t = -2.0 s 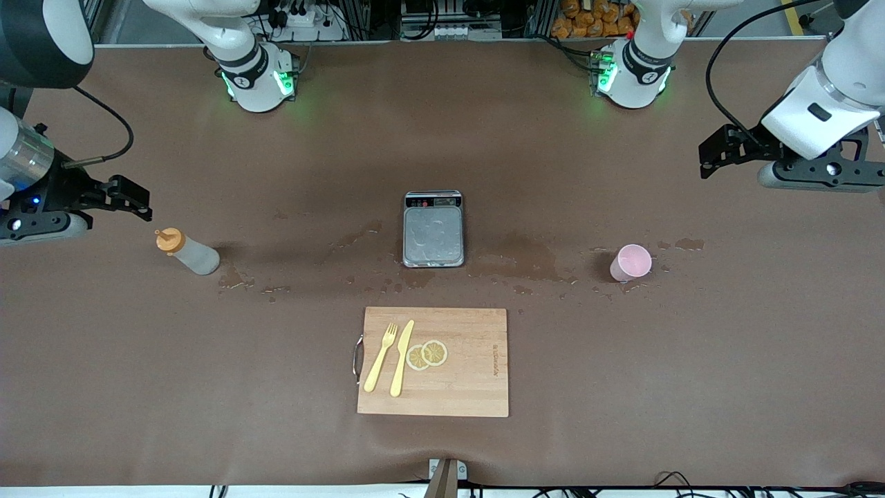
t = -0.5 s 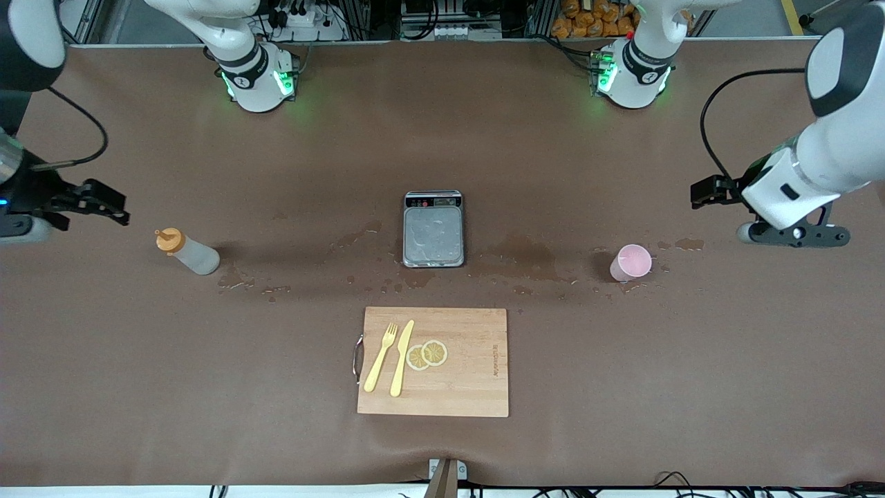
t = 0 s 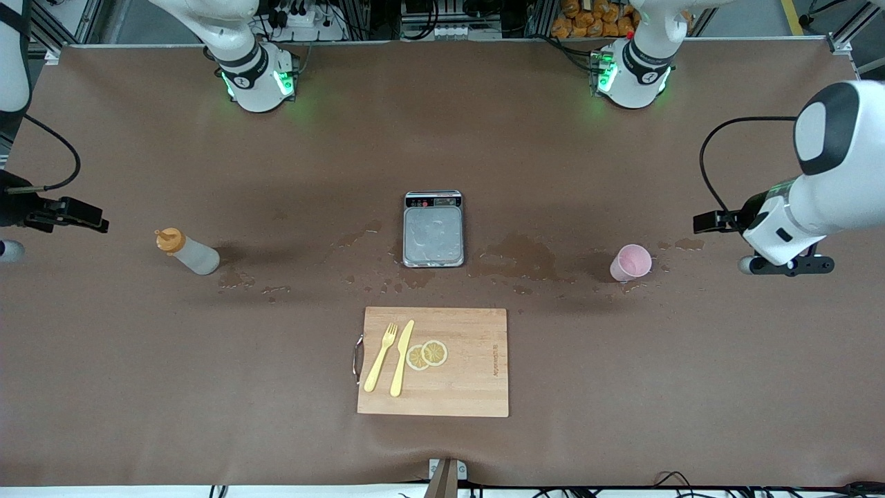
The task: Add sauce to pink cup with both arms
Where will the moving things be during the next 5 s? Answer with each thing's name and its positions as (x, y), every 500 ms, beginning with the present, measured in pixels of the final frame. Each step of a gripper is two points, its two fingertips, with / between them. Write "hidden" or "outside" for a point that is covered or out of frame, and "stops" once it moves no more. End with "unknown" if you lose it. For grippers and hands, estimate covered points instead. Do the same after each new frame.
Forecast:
pink cup: (631, 263) (631, 263) (631, 263) (631, 263) (631, 263) (631, 263) (632, 264) (635, 270) (586, 263) (525, 246) (485, 241)
robot's left gripper: (696, 230)/(741, 229) (669, 243)/(709, 241) (662, 252)/(697, 247) (646, 258)/(679, 254) (633, 261)/(667, 257) (632, 260)/(655, 257) (642, 259)/(643, 259) (651, 271)/(653, 270) (598, 260)/(599, 260) (536, 239)/(537, 239) (496, 236)/(498, 236)
robot's right gripper: (55, 228)/(105, 228) (50, 252)/(95, 256) (65, 259)/(106, 263) (84, 266)/(117, 274) (103, 249)/(128, 268) (127, 237)/(144, 265) (137, 238)/(145, 270) (158, 236)/(157, 269) (170, 235)/(169, 269) (178, 235)/(178, 269) (184, 234)/(185, 268)

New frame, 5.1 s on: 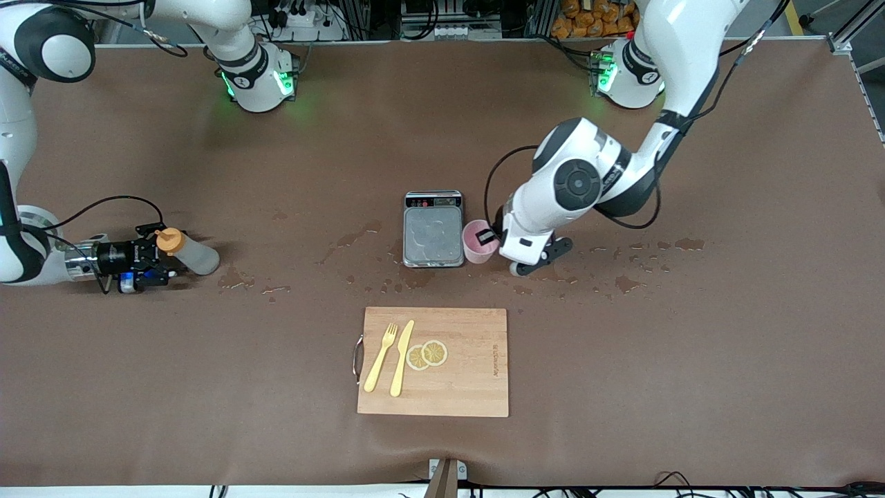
pink cup: (480, 241) (451, 227) (438, 226) (426, 227) stops
sauce bottle with orange cap: (191, 253) (191, 253) (191, 251) (191, 255) (191, 256) (193, 256) (197, 255) (204, 253) (224, 250) (261, 244) (289, 238)
robot's left gripper: (491, 235)/(492, 234) (462, 220)/(463, 219) (450, 216)/(451, 215) (434, 217)/(435, 216) (431, 221)/(437, 215) (423, 229)/(448, 209) (436, 225)/(468, 204) (486, 231)/(525, 215) (580, 242)/(623, 232) (641, 231)/(686, 229) (665, 225)/(712, 228)
robot's right gripper: (186, 234)/(187, 267) (195, 234)/(198, 266) (201, 240)/(202, 258) (201, 244)/(203, 261) (199, 245)/(203, 263) (200, 244)/(205, 264) (205, 242)/(211, 261) (206, 242)/(213, 263) (231, 235)/(239, 256) (260, 229)/(267, 249) (276, 225)/(282, 244)

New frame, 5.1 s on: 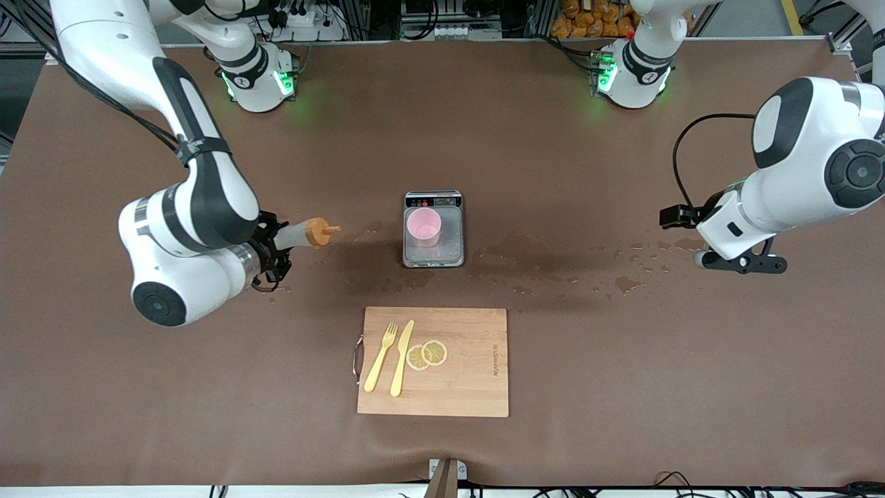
sauce bottle with orange cap: (296, 237) (310, 236) (327, 231) (345, 226) (346, 219) (338, 205) (333, 205) (337, 209) (331, 219) (297, 232) (254, 240)
robot's left gripper: (666, 224)/(712, 228) (681, 218)/(731, 219) (678, 201)/(730, 206) (680, 187)/(735, 195) (687, 177)/(744, 185) (683, 175)/(740, 181) (686, 175)/(743, 181) (691, 176)/(747, 181) (696, 177)/(752, 182) (712, 180)/(769, 183) (713, 183)/(769, 185)
robot's right gripper: (285, 223)/(290, 242) (298, 223)/(302, 242) (315, 218)/(318, 236) (336, 209)/(337, 226) (329, 203)/(328, 220) (321, 192)/(318, 209) (319, 193)/(317, 210) (322, 198)/(319, 214) (314, 204)/(311, 220) (282, 216)/(283, 232) (240, 228)/(246, 245)

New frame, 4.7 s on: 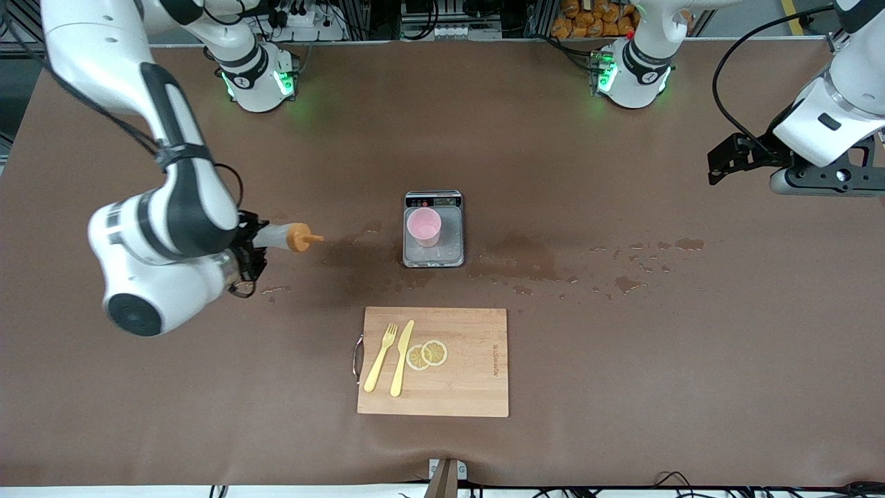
sauce bottle with orange cap: (278, 237) (237, 243) (196, 249) stops
robot's left gripper: (712, 181)/(769, 183) (713, 183)/(769, 185) (713, 184)/(769, 187) (710, 189)/(766, 191) (711, 194)/(767, 197) (712, 201)/(768, 204) (713, 202)/(769, 205) (709, 202)/(766, 205) (712, 204)/(769, 206) (727, 203)/(782, 203) (726, 202)/(782, 202)
robot's right gripper: (265, 222)/(268, 238) (219, 232)/(226, 248) (201, 239)/(209, 254) (202, 243)/(209, 256) (204, 244)/(211, 256) (204, 245)/(210, 257) (203, 243)/(210, 261) (190, 243)/(202, 274) (159, 243)/(173, 278) (143, 244)/(165, 278) (176, 229)/(212, 258)

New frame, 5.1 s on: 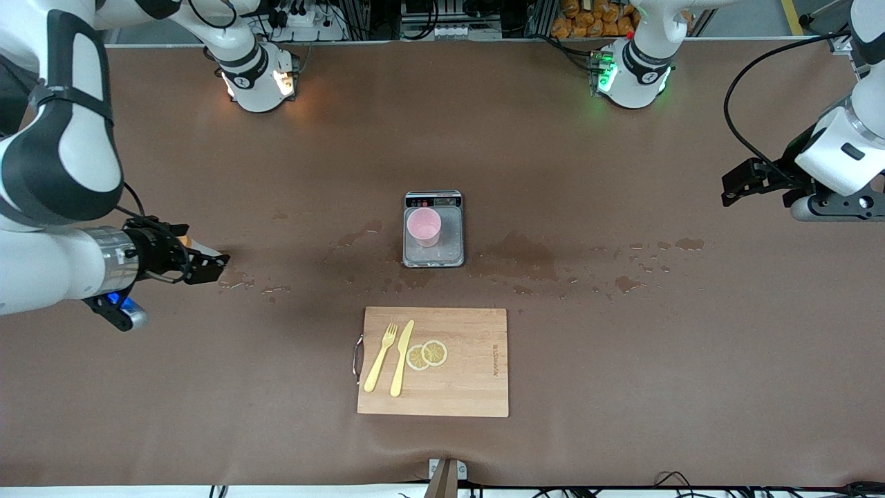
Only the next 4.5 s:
robot's right gripper: (188, 230)/(225, 258) (140, 243)/(183, 260) (146, 246)/(189, 252) (133, 229)/(181, 235) (127, 233)/(177, 238) (124, 226)/(176, 230) (130, 229)/(181, 233) (132, 218)/(183, 222) (122, 214)/(173, 219) (116, 209)/(168, 214)

